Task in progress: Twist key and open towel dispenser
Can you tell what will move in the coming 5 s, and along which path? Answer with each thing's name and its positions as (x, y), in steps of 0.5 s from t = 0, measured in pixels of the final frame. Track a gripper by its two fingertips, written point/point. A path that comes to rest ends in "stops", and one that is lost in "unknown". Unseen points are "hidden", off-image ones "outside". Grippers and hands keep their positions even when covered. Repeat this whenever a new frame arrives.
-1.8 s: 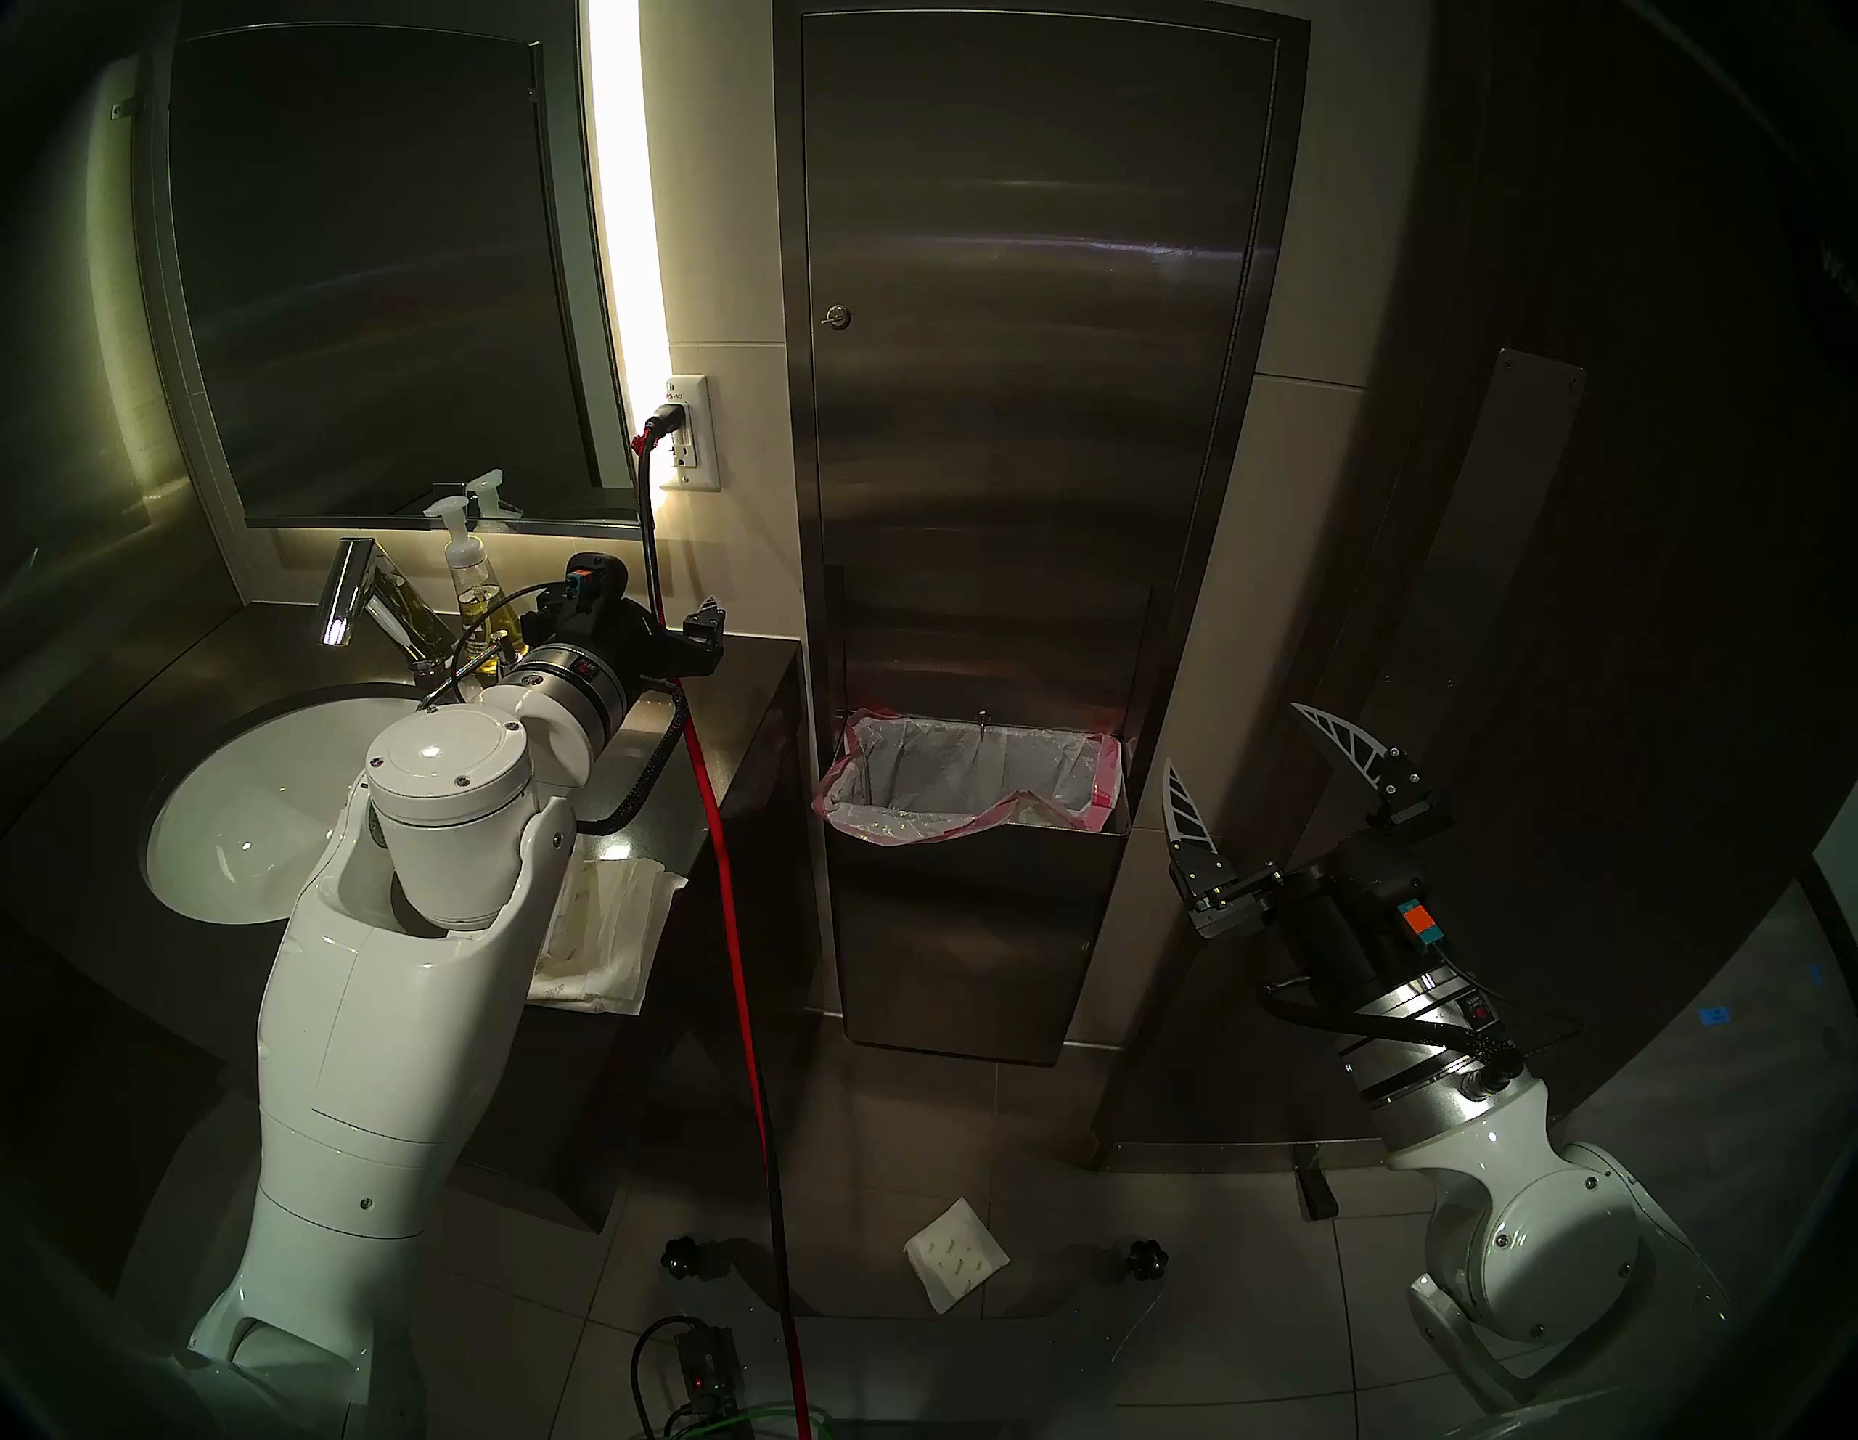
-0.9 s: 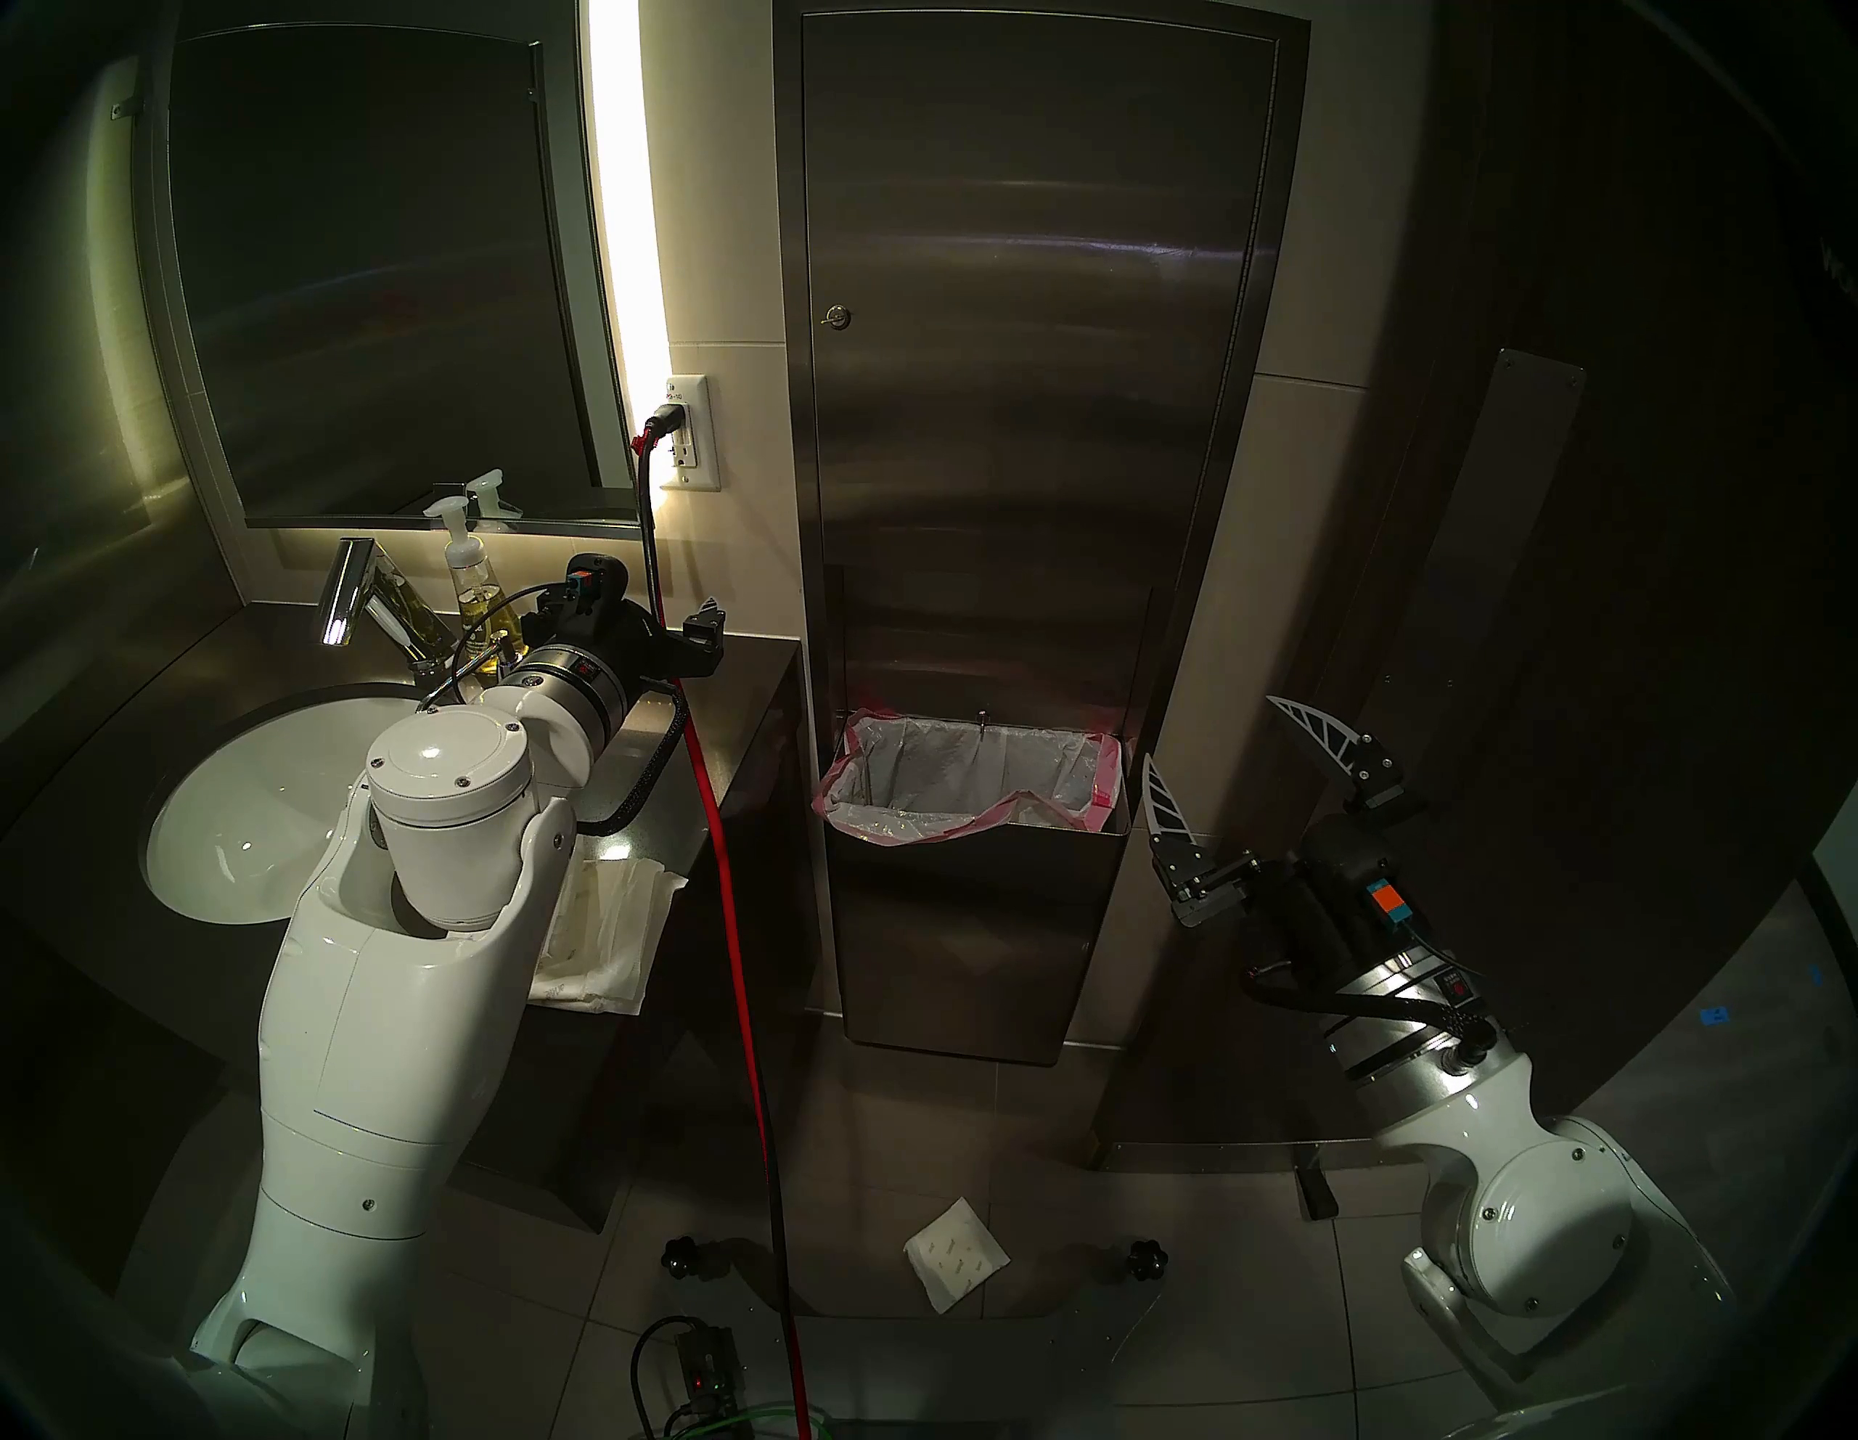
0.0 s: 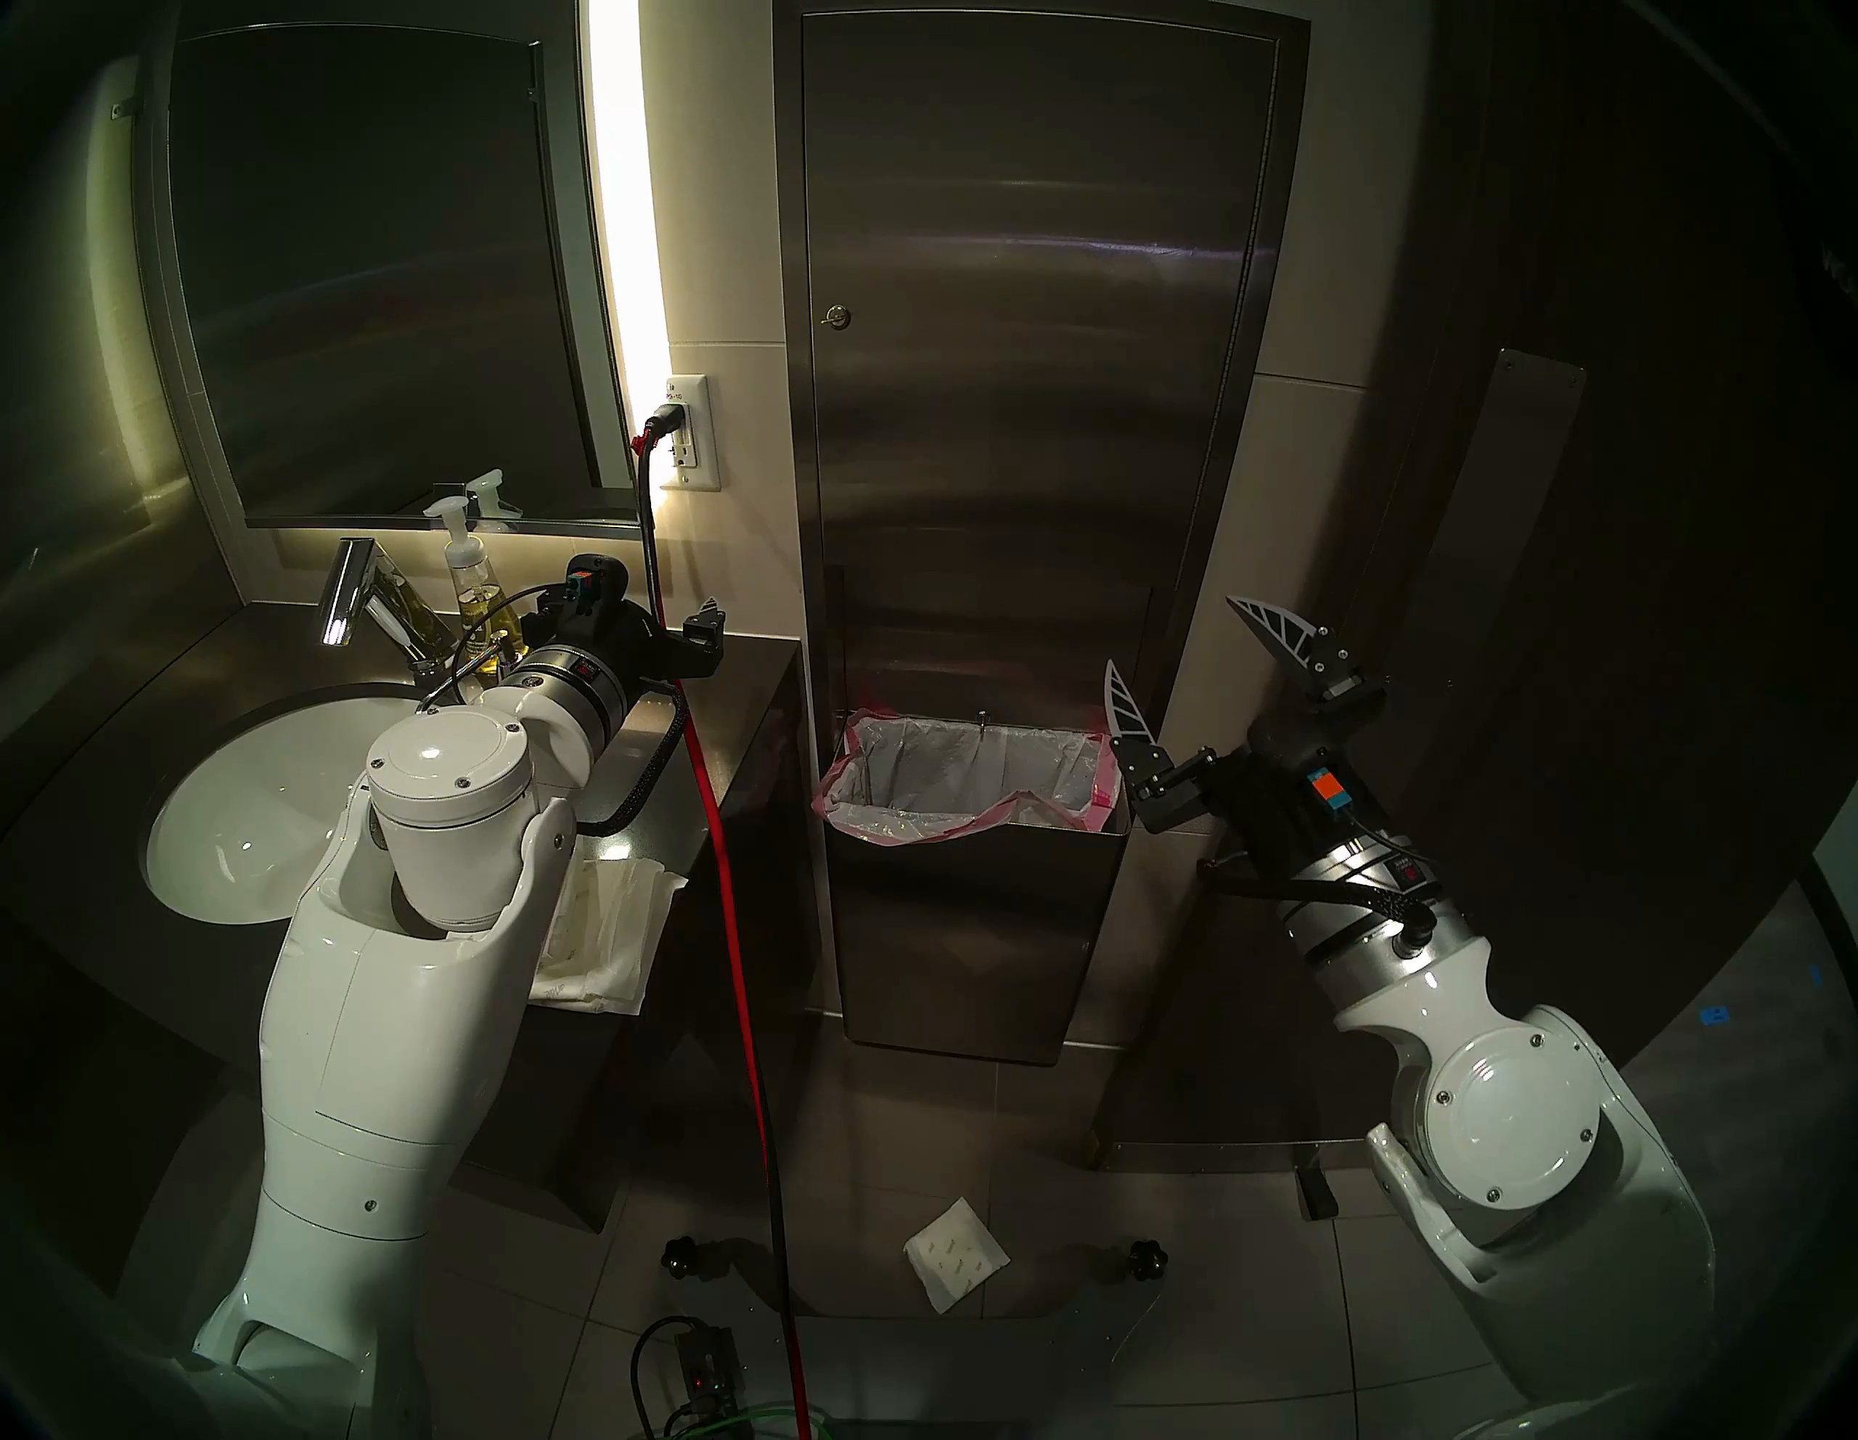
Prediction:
robot's right gripper: (1263, 647)/(1147, 709) (1250, 579)/(1137, 650) (1211, 530)/(1104, 610) (1173, 485)/(1076, 571) (1112, 452)/(1027, 544) (1036, 430)/(963, 525) (963, 369)/(896, 465) (950, 343)/(882, 436) (954, 353)/(888, 438) (934, 353)/(873, 435) (906, 332)/(849, 416)

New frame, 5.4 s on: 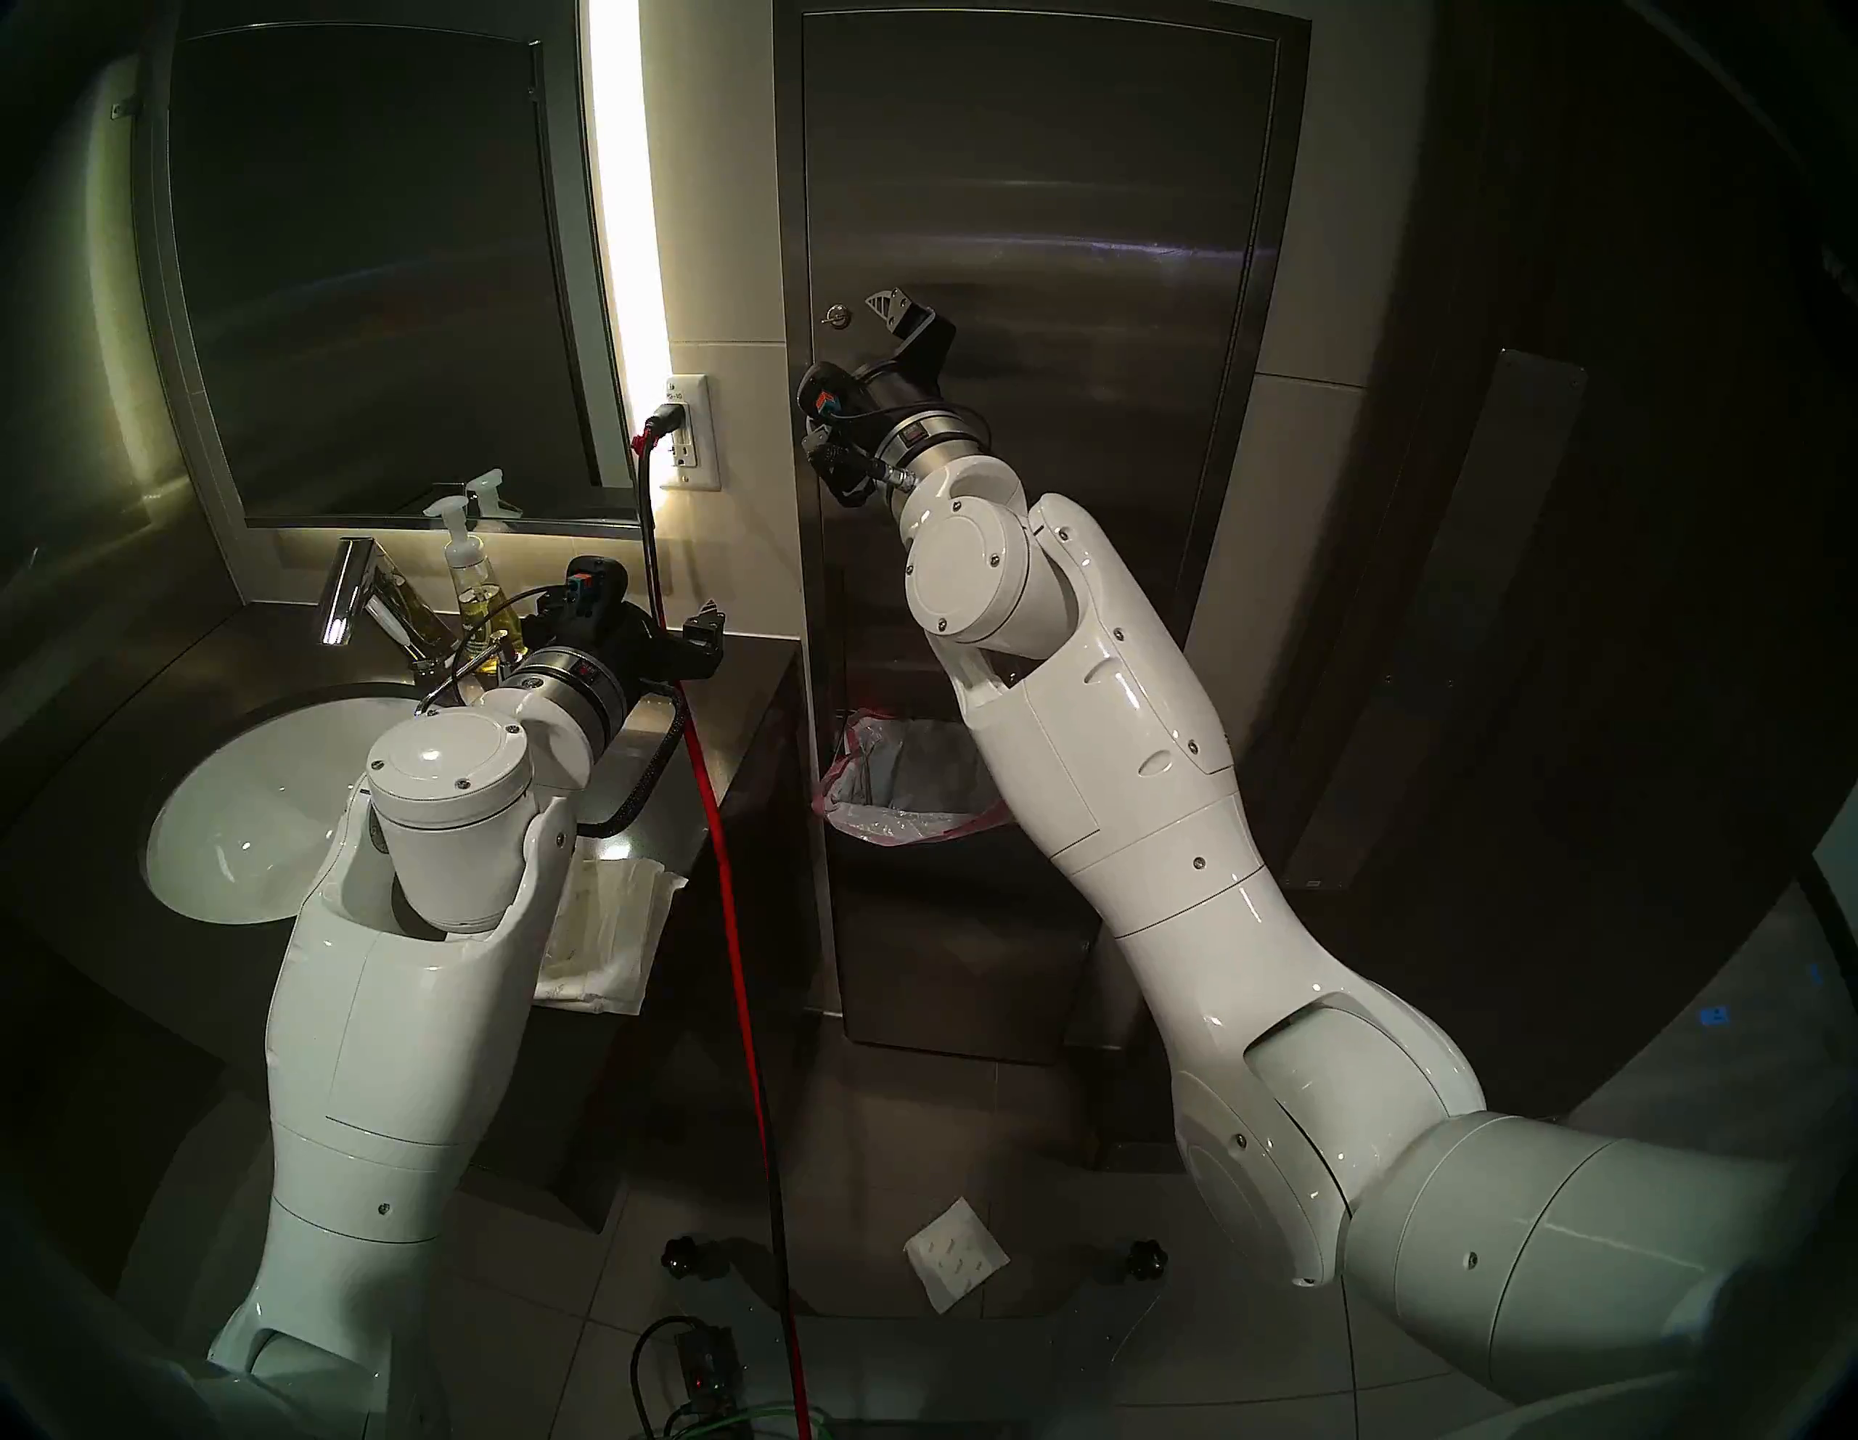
robot's right gripper: (887, 322)/(833, 408) (862, 317)/(821, 405) (849, 301)/(817, 391) (868, 312)/(837, 397) (861, 300)/(831, 385) (845, 331)/(844, 333) (865, 342)/(863, 344) (864, 347)/(862, 348) (871, 303)/(822, 382) (859, 314)/(845, 343) (855, 293)/(827, 352)

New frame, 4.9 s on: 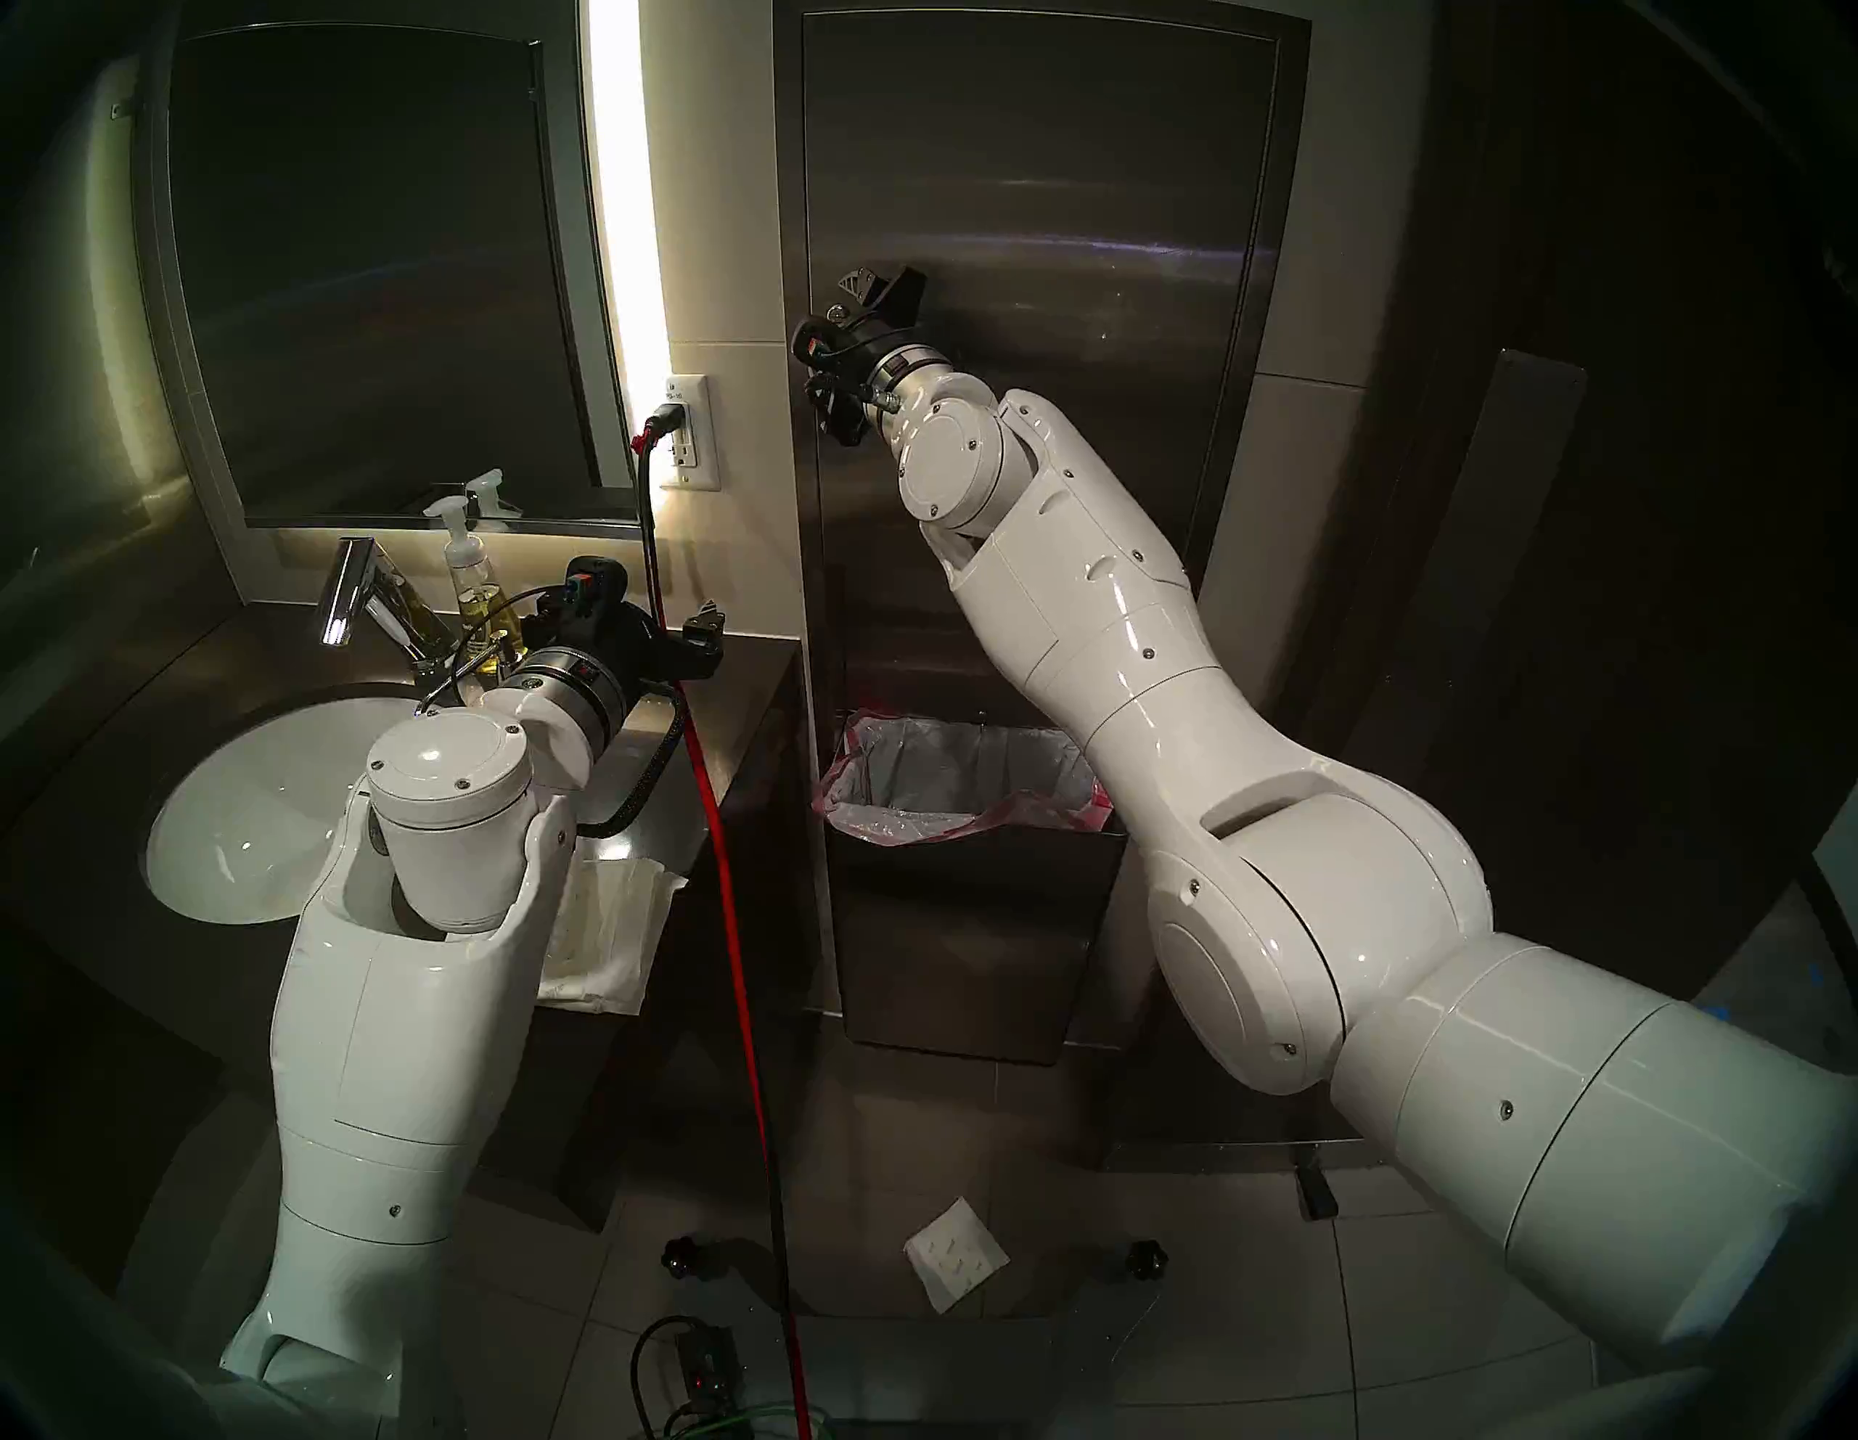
robot's right gripper: (857, 297)/(831, 350) (836, 315)/(835, 317) (877, 345)/(875, 346) (867, 344)/(844, 367) (852, 308)/(822, 348) (841, 318)/(839, 320) (855, 329)/(853, 330) (880, 307)/(831, 346) (846, 306)/(844, 308) (878, 283)/(821, 338) (864, 321)/(838, 346)

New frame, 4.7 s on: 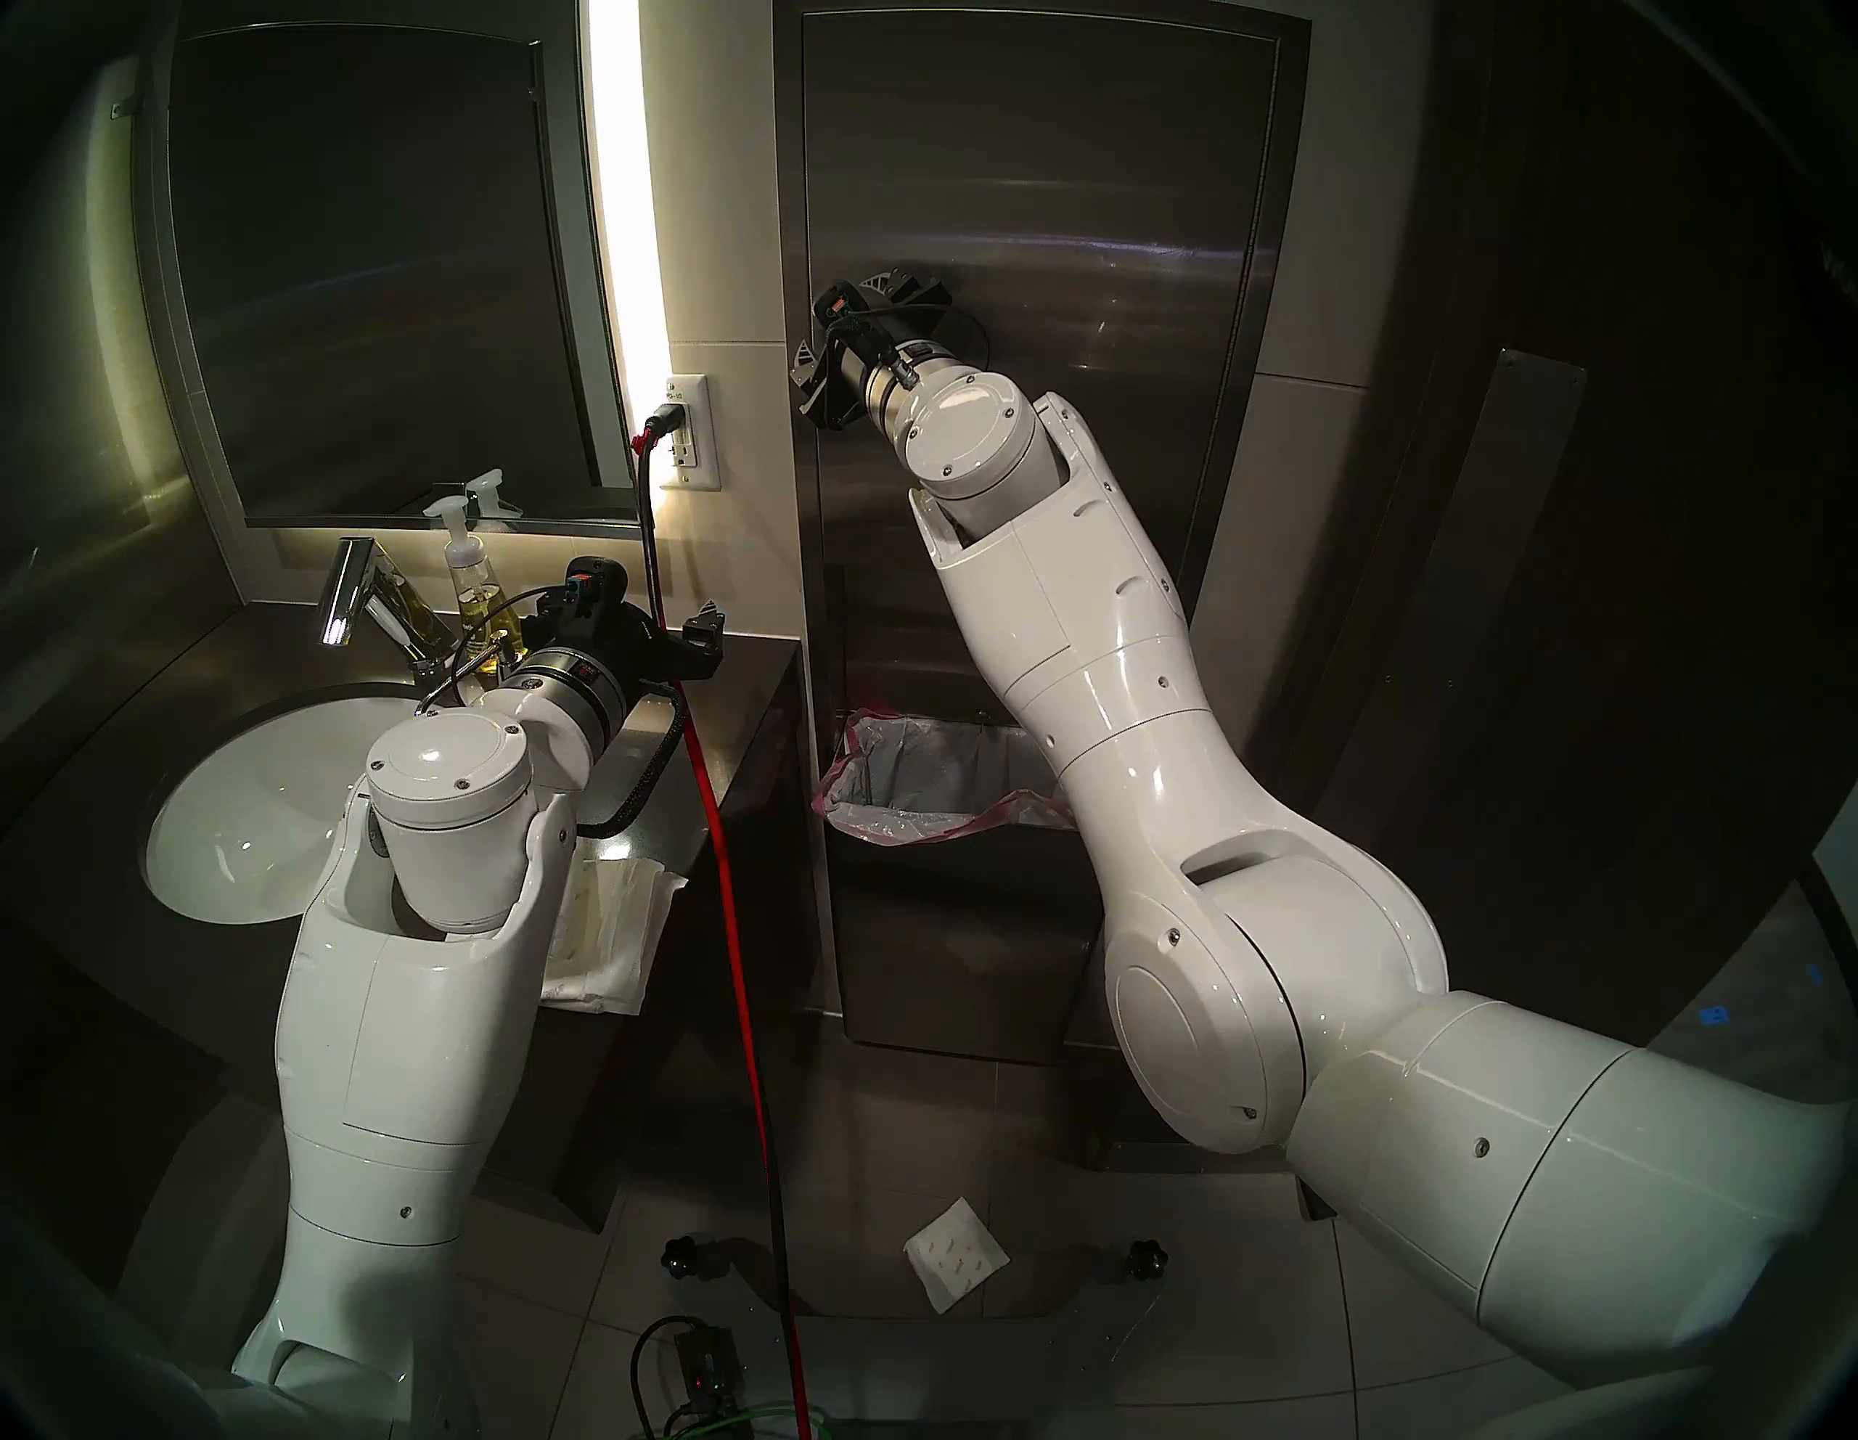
robot's right gripper: (877, 298)/(821, 353) (867, 317)/(838, 346) (867, 309)/(832, 343) (842, 305)/(821, 327) (871, 300)/(831, 342) (871, 311)/(847, 337) (861, 313)/(832, 343) (852, 313)/(836, 330) (850, 321)/(848, 323) (854, 326)/(851, 327) (881, 341)/(878, 341)

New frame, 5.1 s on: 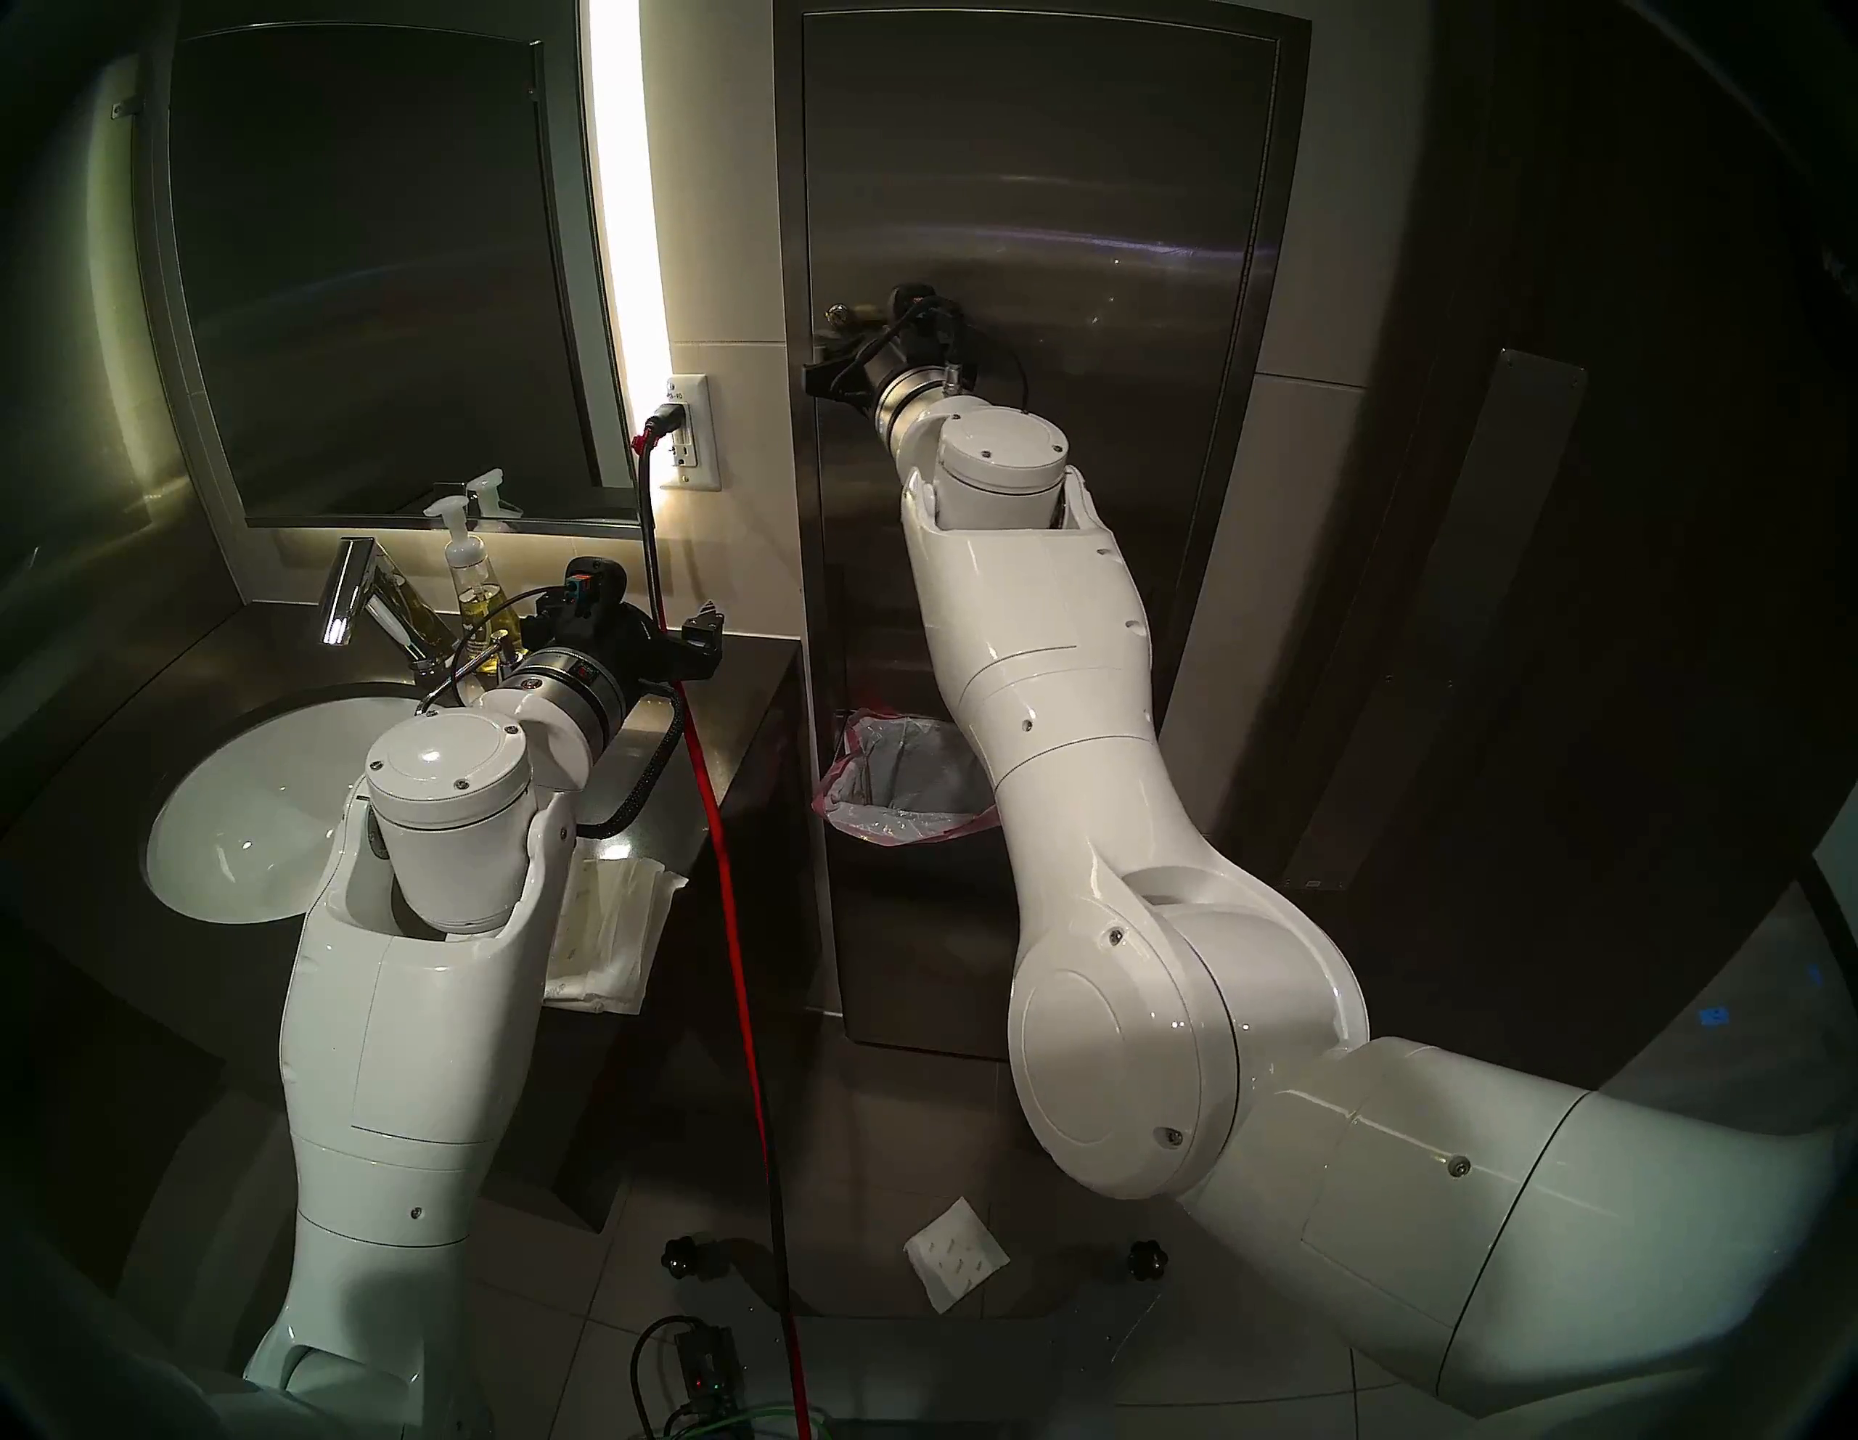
robot's right gripper: (873, 342)/(871, 342) (882, 329)/(798, 349) (871, 325)/(819, 340) (851, 329)/(835, 333) (851, 326)/(834, 330) (853, 321)/(833, 325) (846, 331)/(844, 331) (846, 338)/(843, 339) (867, 358)/(864, 358) (1047, 415)/(1044, 416) (1230, 494)/(1133, 520)

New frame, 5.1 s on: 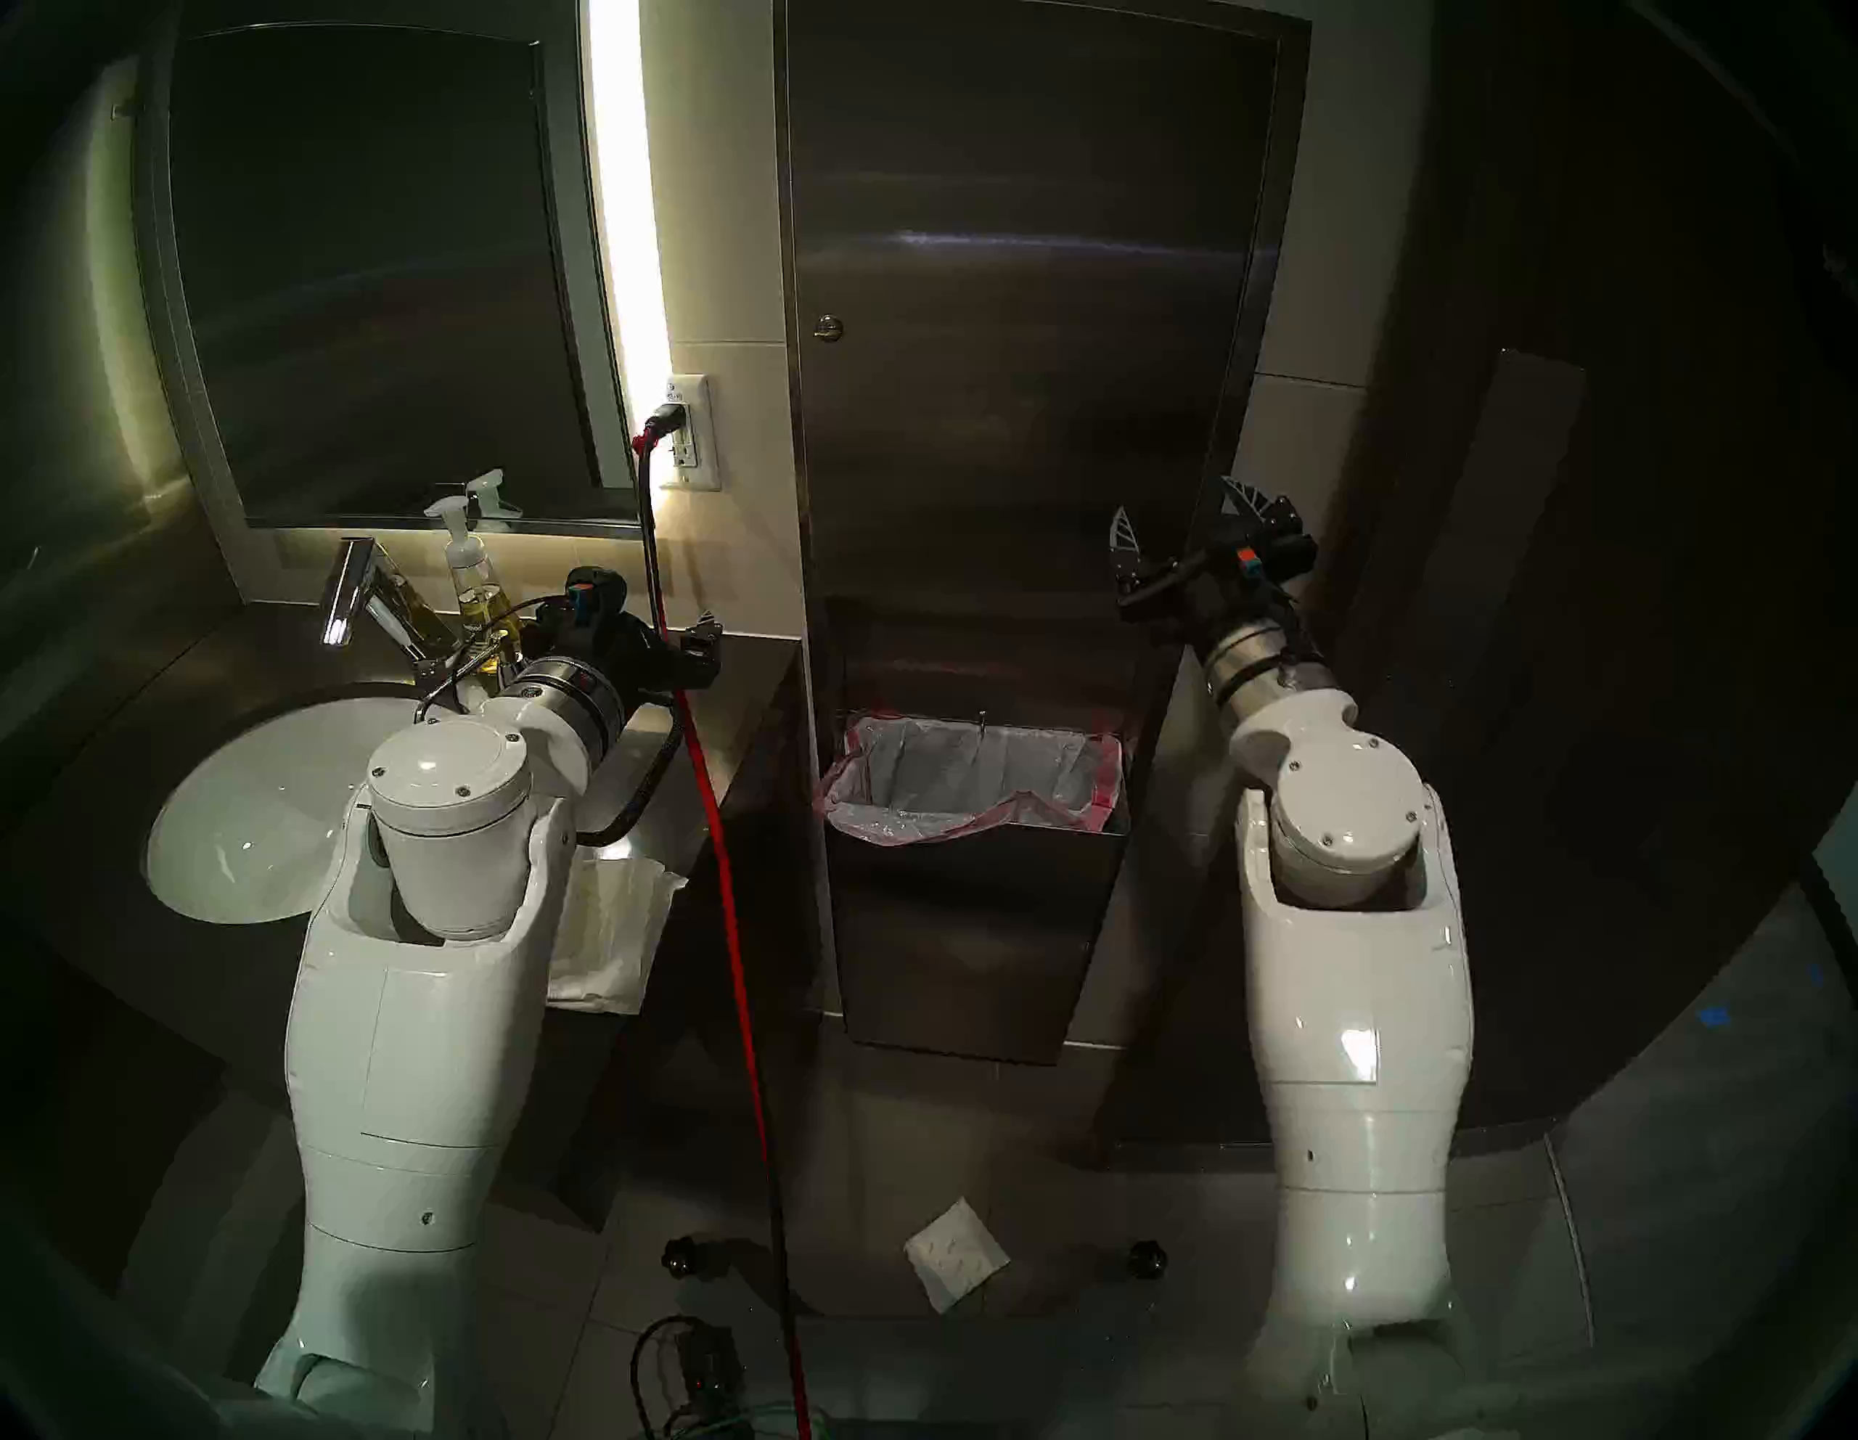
robot's left gripper: (601, 611)/(693, 627) (602, 611)/(693, 627) (602, 610)/(694, 627) (602, 609)/(694, 626) (602, 607)/(694, 623) (602, 605)/(694, 621) (602, 604)/(694, 620) (602, 604)/(694, 620) (561, 546)/(657, 565) (583, 497)/(675, 527) (652, 507)/(656, 508)
robot's right gripper: (1237, 506)/(1140, 534) (1249, 564)/(1151, 606) (1252, 596)/(1149, 653) (1272, 657)/(1164, 728) (1295, 748)/(1188, 826) (1324, 831)/(1208, 913) (1330, 855)/(1210, 936) stops

